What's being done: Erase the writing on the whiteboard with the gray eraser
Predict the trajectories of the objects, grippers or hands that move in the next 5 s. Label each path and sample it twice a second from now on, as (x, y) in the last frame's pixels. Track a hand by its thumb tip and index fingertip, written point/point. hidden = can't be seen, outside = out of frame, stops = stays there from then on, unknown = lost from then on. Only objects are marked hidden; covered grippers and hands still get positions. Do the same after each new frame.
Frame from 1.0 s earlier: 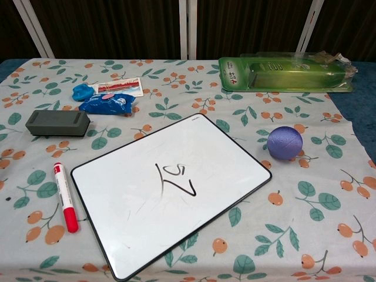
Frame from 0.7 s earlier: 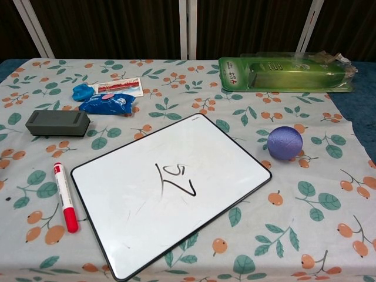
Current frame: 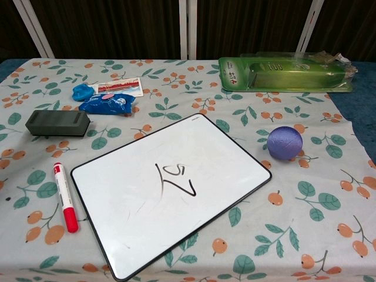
gray eraser: (58, 123) (58, 123) (58, 123) (59, 122) (58, 122) (74, 105) (124, 142) (157, 193) (163, 195) (173, 185) (161, 158)
five-fingered robot hand: outside (40, 134)/(65, 89) (58, 129)/(76, 100) (59, 129)/(70, 109) (59, 129)/(65, 113) (71, 115)/(79, 94) (118, 153)/(134, 128) (149, 205)/(170, 178) (157, 208)/(178, 182) (168, 198)/(185, 172) (157, 169)/(171, 146)

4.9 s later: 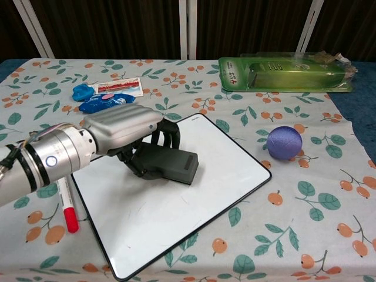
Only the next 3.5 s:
gray eraser: (164, 163) (150, 144) (158, 152) (167, 175) (142, 184) (72, 107) (21, 125) (26, 132)
five-fingered robot hand: (161, 175)/(175, 150) (147, 155)/(159, 132) (155, 163)/(167, 139) (163, 187)/(178, 162) (136, 199)/(156, 170) (65, 120)/(78, 94) (15, 139)/(27, 107) (22, 149)/(38, 92)

